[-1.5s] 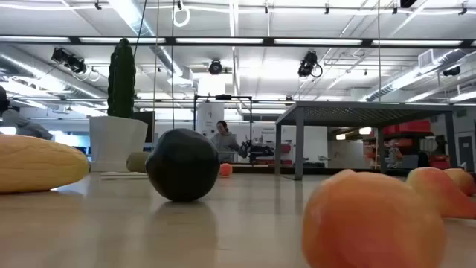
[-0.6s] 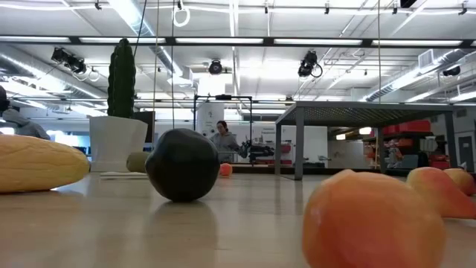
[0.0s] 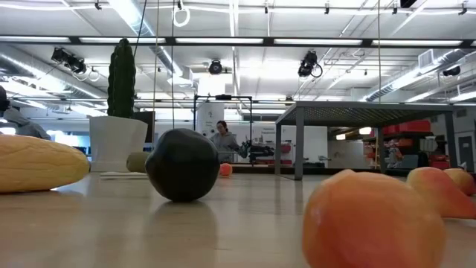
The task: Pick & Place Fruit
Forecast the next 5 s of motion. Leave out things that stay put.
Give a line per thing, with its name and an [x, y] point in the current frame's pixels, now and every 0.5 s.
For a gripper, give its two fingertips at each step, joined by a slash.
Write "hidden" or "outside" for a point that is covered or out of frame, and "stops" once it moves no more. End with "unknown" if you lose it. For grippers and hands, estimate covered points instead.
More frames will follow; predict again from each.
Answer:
robot's left gripper: outside outside outside outside outside outside outside outside outside [151, 19]/[149, 16] outside
robot's right gripper: outside outside outside outside outside outside outside outside outside [322, 1]/[322, 2] outside

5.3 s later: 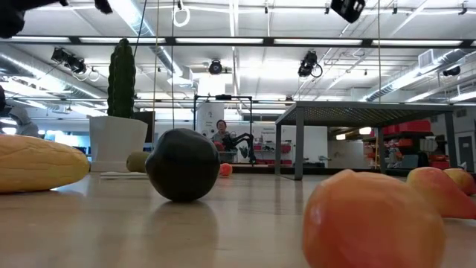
robot's right gripper: outside [413, 40]/[413, 41] [468, 34]/[467, 38] outside outside outside outside outside outside outside outside

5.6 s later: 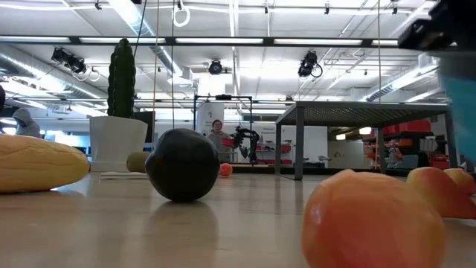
blue colander with gray rim: [472, 108] [415, 22] [333, 34] [319, 61] [322, 79] [325, 83] [342, 84] [360, 84] [366, 85] [368, 84] [370, 84]
robot's right gripper: outside [400, 16]/[399, 20] [350, 37]/[352, 40] [341, 64]/[343, 66] [348, 78]/[350, 80] [351, 80]/[352, 82] [361, 67]/[363, 68] [388, 75]/[390, 76] [400, 78]/[402, 79] [393, 77]/[399, 79] [386, 74]/[397, 77]

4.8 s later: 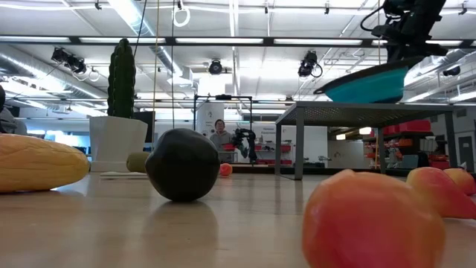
robot's right gripper: [387, 76]/[396, 79] [383, 66]/[396, 70] [367, 41]/[375, 51] [364, 17]/[365, 33] [369, 20]/[367, 41] [419, 61]/[402, 81] outside/[450, 124] [469, 157]/[444, 154] [473, 187]/[441, 176] [471, 195]/[442, 186] [471, 194]/[452, 188]

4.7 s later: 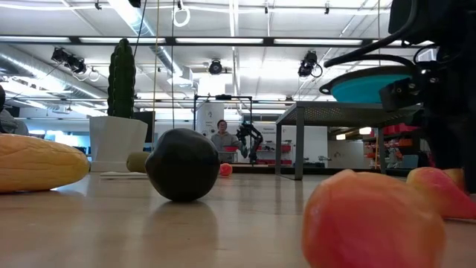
orange-red toy fruit: [457, 183] [466, 182] [413, 113] [360, 52] hidden hidden hidden hidden hidden hidden hidden
robot's right gripper: [470, 195]/[445, 187] outside/[465, 191] [423, 119]/[414, 120] [350, 46]/[349, 46] [357, 60]/[361, 59] [354, 66]/[361, 64] [323, 42]/[326, 52] [336, 33]/[330, 55] [378, 53]/[353, 79] [402, 107]/[360, 125] [410, 141]/[371, 156]

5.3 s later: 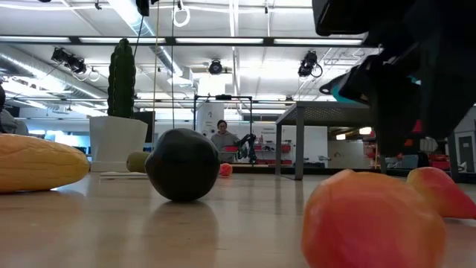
red-yellow toy pear: [440, 194] [440, 194] [438, 194] [433, 193] [424, 192] [414, 152] [366, 72] [357, 48] hidden hidden hidden
robot's right gripper: [428, 140]/[386, 156] [436, 160]/[383, 166] [462, 219]/[405, 206] [433, 207]/[387, 198] [417, 207]/[390, 198] [430, 187]/[404, 183] [344, 62]/[343, 61] [349, 48]/[355, 46] [356, 65]/[367, 60] [326, 51]/[335, 56] [299, 18]/[299, 37]

